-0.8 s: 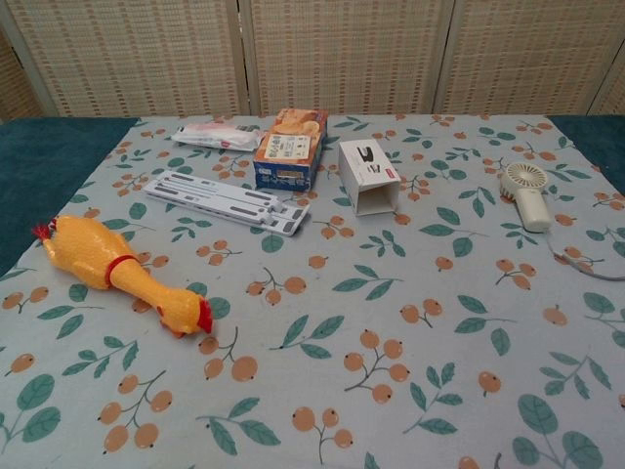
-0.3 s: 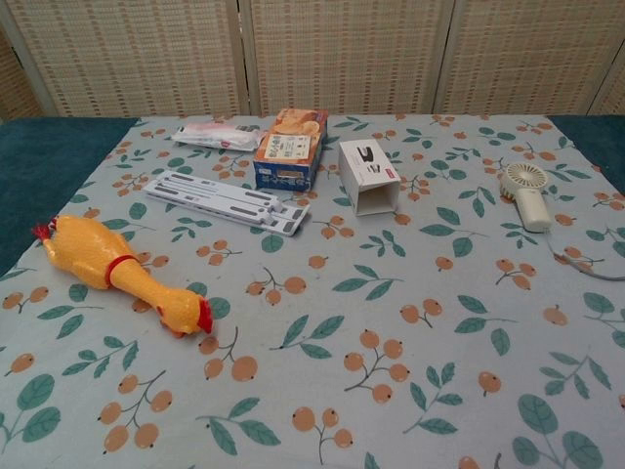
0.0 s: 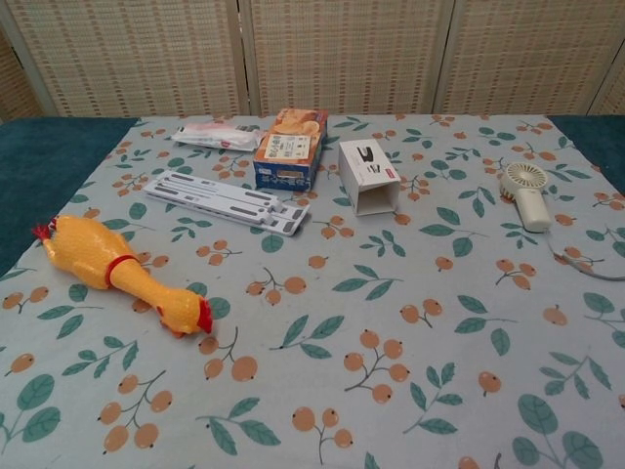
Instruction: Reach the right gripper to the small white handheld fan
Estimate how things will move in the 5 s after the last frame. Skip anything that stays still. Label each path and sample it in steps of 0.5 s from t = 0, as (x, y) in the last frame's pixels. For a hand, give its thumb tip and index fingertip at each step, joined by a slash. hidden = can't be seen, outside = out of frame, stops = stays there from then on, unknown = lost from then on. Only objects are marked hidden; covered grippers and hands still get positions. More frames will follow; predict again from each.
right robot hand: outside outside (609, 196)/(565, 170) (592, 198)/(553, 173) (581, 202)/(545, 177) (579, 210)/(543, 185) (575, 213)/(539, 188) (570, 211)/(536, 187) stops

